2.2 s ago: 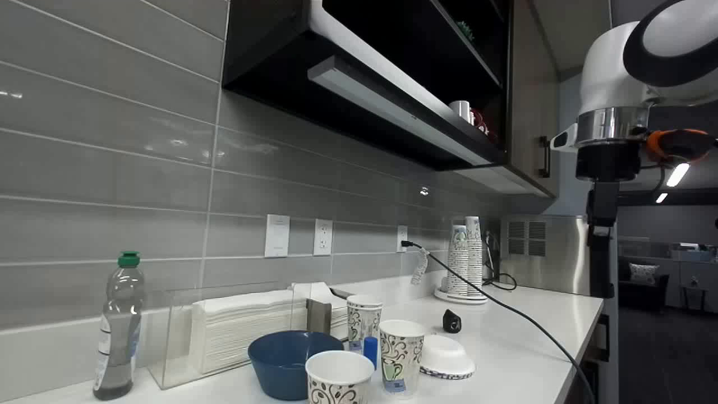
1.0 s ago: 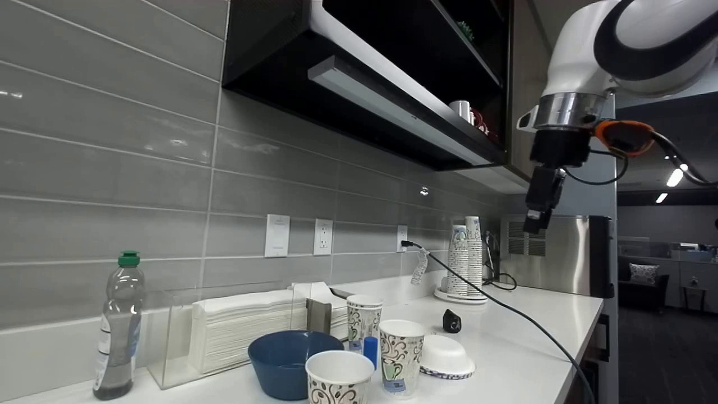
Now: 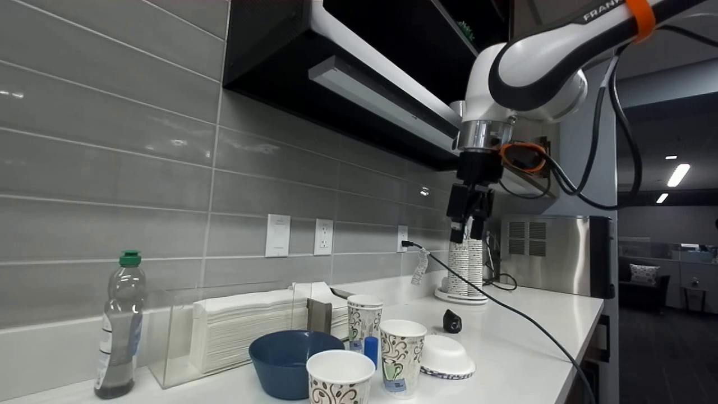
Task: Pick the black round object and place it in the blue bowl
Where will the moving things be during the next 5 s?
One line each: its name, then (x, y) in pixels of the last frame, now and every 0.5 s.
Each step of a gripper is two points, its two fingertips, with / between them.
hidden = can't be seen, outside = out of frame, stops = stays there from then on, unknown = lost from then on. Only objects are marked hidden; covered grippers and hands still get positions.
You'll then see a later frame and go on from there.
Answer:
gripper: (473, 238)/(455, 242) (498, 252)/(480, 246) (491, 254)/(473, 245) (493, 265)/(474, 252) (492, 287)/(468, 271) (481, 288)/(452, 275) (487, 295)/(459, 286) (468, 308)/(444, 306) (465, 314)/(442, 313) (465, 322)/(448, 322) (452, 313)/(446, 313)

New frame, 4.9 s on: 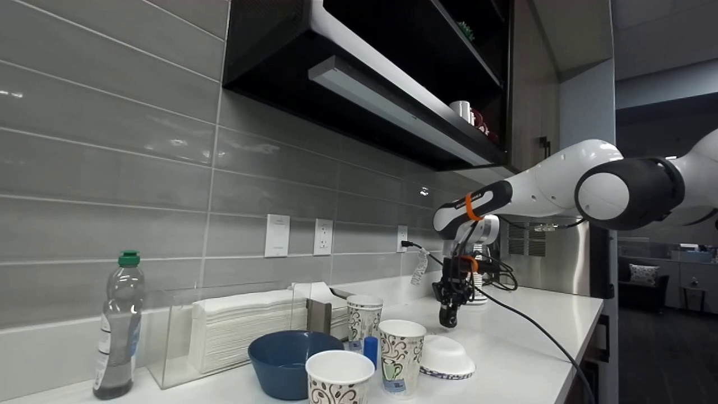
black round object: (448, 316) (444, 304) (447, 303) (452, 302) (446, 291) (440, 280) (424, 274) (392, 273) (357, 279) (321, 314) (310, 352)
gripper: (454, 318)/(447, 317) (451, 304)/(446, 303) (451, 307)/(447, 306) (463, 310)/(460, 309) (461, 314)/(459, 313) (464, 315)/(462, 313) (425, 256)/(424, 255) (379, 269)/(379, 270) (366, 282)/(365, 282) (324, 308)/(319, 310) (328, 306)/(312, 312)

